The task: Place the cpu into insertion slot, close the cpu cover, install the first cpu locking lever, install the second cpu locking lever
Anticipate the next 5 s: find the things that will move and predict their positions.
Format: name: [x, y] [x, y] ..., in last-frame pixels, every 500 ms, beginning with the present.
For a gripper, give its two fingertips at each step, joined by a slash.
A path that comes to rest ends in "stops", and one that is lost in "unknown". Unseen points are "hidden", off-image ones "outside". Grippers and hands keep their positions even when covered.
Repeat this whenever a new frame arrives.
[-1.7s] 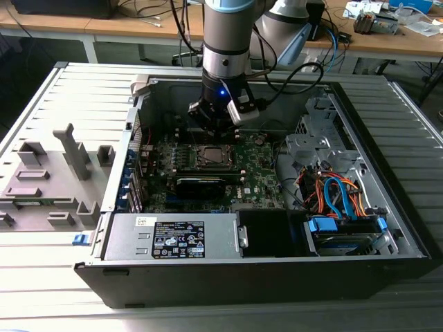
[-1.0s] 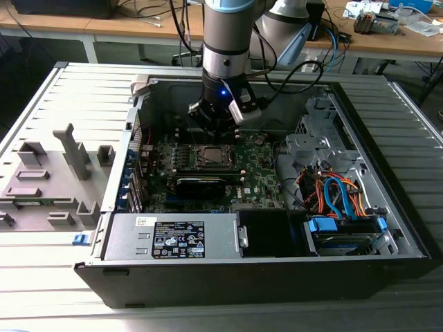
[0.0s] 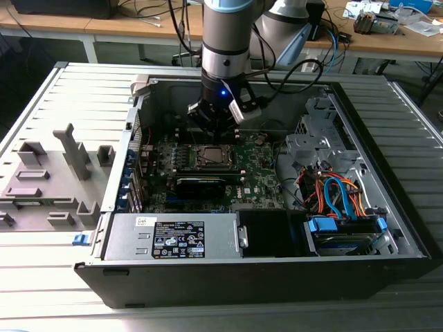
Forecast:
gripper: [215, 143]/[215, 143] [213, 143]/[213, 143] [213, 143]/[213, 143] [213, 142]/[213, 142] [212, 142]/[212, 142] [209, 141]/[209, 141] [206, 141]/[206, 141] [203, 140]/[202, 140] [200, 139]/[200, 139] [197, 138]/[197, 138] [195, 136]/[194, 136]

